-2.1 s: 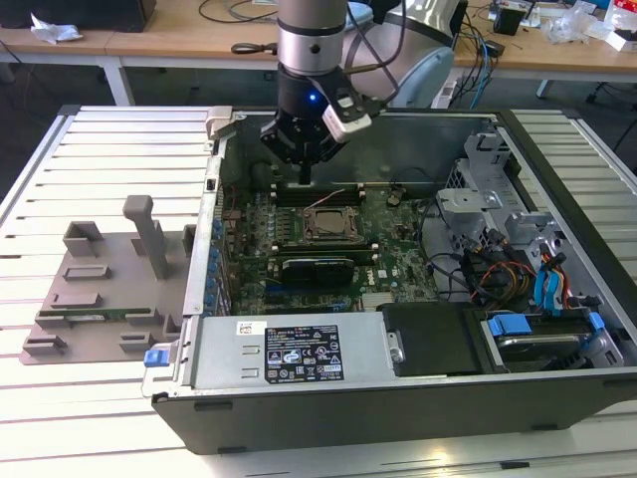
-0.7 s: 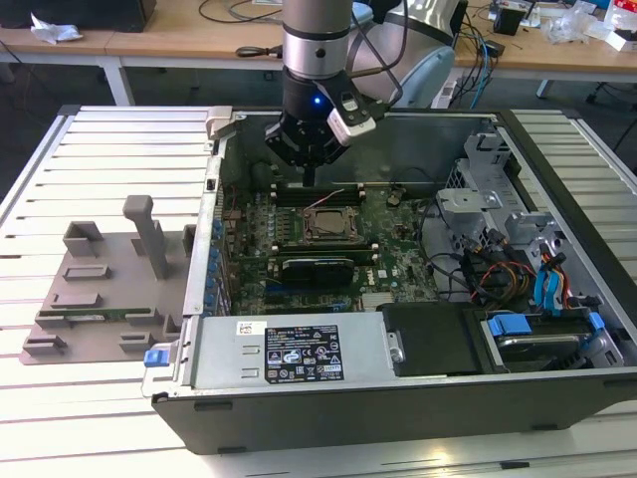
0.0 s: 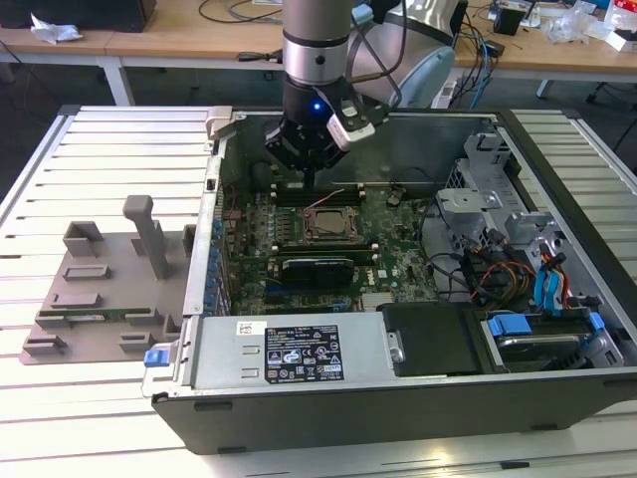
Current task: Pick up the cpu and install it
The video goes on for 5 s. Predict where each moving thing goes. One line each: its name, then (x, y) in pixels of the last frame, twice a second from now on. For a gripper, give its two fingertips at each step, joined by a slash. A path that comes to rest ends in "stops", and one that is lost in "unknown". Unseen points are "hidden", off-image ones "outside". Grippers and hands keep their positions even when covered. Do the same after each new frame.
gripper: (309, 187)/(308, 187) (308, 190)/(308, 190) (309, 192)/(308, 192) (311, 195)/(311, 195) (314, 197)/(313, 197) (318, 197)/(317, 197) (320, 197)/(320, 197) (321, 199)/(321, 199) (326, 201)/(325, 201) (333, 204)/(333, 204) (336, 205)/(336, 205)

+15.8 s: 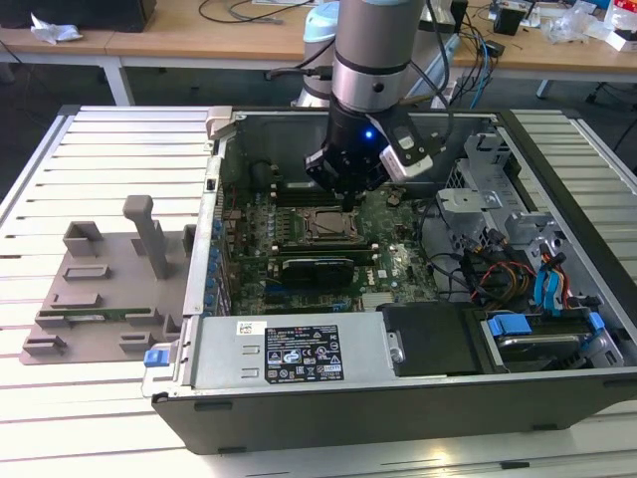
gripper: (346, 208)/(346, 208) (346, 207)/(346, 207) (348, 218)/(347, 218) (348, 221)/(347, 221) (348, 225)/(348, 225) (348, 227)/(348, 227) (336, 232)/(335, 232) (324, 233)/(324, 233) (319, 240)/(318, 240) (313, 240)/(312, 240) (306, 240)/(306, 240)

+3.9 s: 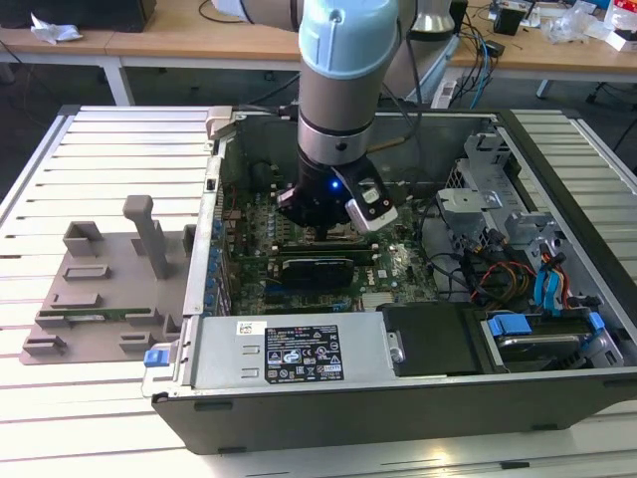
gripper: (320, 238)/(320, 238) (314, 241)/(314, 241) (307, 240)/(306, 240) (303, 240)/(302, 240) (301, 240)/(300, 240) (301, 240)/(300, 240) (301, 237)/(300, 237) (303, 233)/(303, 233) (309, 230)/(309, 230) (310, 235)/(310, 235) (311, 238)/(311, 238)

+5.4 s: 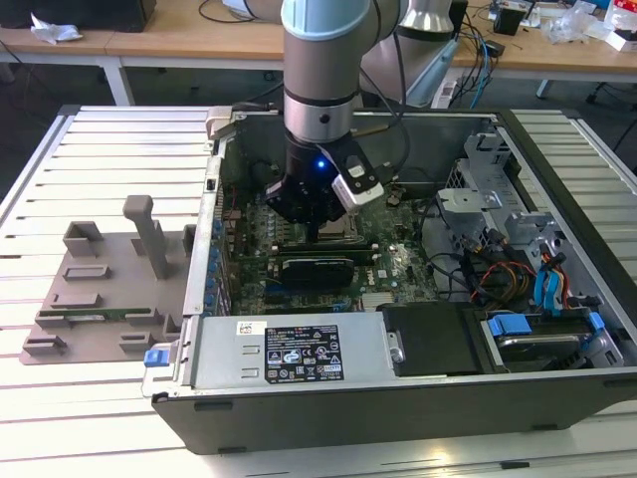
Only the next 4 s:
gripper: (312, 239)/(312, 239) (316, 239)/(316, 239) (319, 228)/(319, 228) (326, 225)/(326, 225) (333, 220)/(332, 220) (334, 212)/(334, 212) (334, 207)/(334, 207) (335, 203)/(334, 203) (336, 197)/(335, 197)

